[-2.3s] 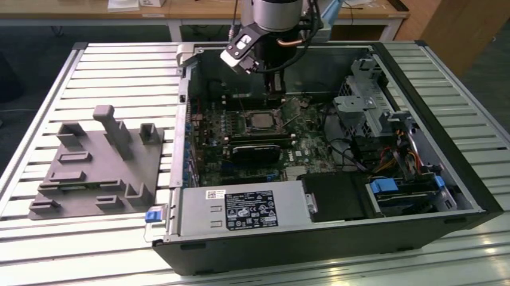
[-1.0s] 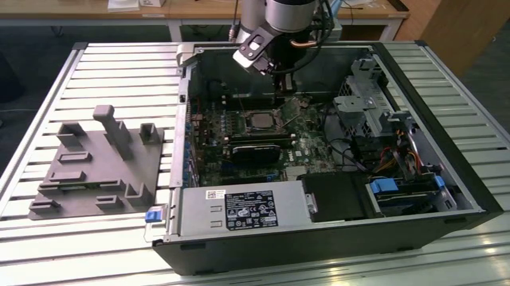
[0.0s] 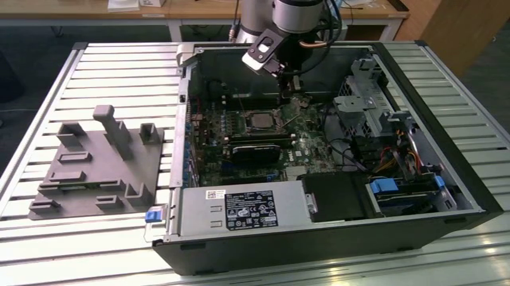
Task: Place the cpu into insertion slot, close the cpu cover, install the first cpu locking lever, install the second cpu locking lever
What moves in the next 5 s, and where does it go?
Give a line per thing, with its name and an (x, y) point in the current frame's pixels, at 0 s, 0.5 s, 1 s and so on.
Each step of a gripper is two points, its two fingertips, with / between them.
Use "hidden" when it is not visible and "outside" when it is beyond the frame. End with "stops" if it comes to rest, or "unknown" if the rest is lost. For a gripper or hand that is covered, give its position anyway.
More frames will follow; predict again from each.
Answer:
gripper: (283, 108)/(283, 107) (287, 107)/(287, 107) (292, 106)/(292, 106) (296, 106)/(296, 105) (300, 105)/(300, 105) (303, 105)/(303, 105) (305, 105)/(305, 105) (306, 107)/(306, 106) (305, 108)/(305, 108) (302, 108)/(302, 108) (298, 109)/(298, 108)

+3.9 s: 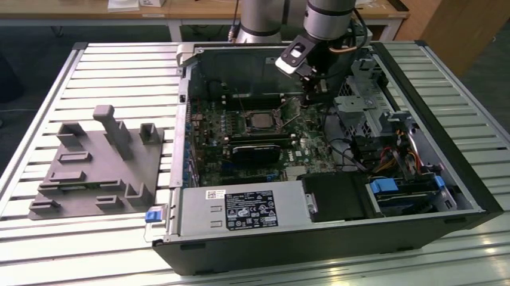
metal CPU socket cover: (288, 111) (287, 111) (285, 110) (283, 109) (281, 109) (278, 109) (276, 109) (273, 109) (272, 109) (270, 110) (268, 112)
gripper: (305, 108)/(305, 108) (303, 108)/(303, 108) (299, 108)/(299, 108) (294, 109)/(294, 109) (291, 110)/(291, 110) (288, 111)/(288, 111) (283, 112)/(283, 112) (281, 112)/(281, 112) (280, 114)/(280, 114) stops

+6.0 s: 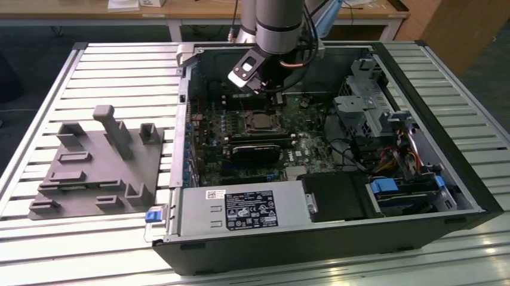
gripper: (270, 117)/(270, 117) (266, 119)/(266, 118) (263, 120)/(263, 120) (260, 120)/(260, 120) (257, 121)/(257, 121) (255, 122)/(255, 121) (255, 123)/(255, 123) (255, 124)/(255, 124) (257, 124)/(257, 124) stops

